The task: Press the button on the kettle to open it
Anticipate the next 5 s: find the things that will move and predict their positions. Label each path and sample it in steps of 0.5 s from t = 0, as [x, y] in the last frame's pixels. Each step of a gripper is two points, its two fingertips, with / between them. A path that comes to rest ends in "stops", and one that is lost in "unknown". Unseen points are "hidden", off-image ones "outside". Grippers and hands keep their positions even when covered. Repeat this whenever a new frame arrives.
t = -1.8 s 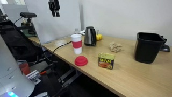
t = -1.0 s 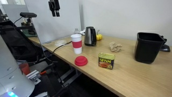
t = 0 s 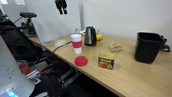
gripper: [66, 14]/[62, 14] [74, 16]/[70, 16] [78, 19]/[77, 19] [80, 18]/[80, 18] [83, 19]/[83, 19] [83, 19]/[83, 19] [83, 19]/[83, 19] [88, 20]/[88, 20] [92, 24]/[92, 24] [90, 23]/[89, 23] [88, 24]/[88, 24]

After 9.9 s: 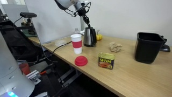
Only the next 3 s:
gripper: [89, 27]/[89, 27] [89, 27]/[89, 27] [90, 22]/[90, 22] [90, 17]/[90, 17] [82, 13]/[82, 13] [74, 15]/[74, 15] [72, 16]/[71, 16]

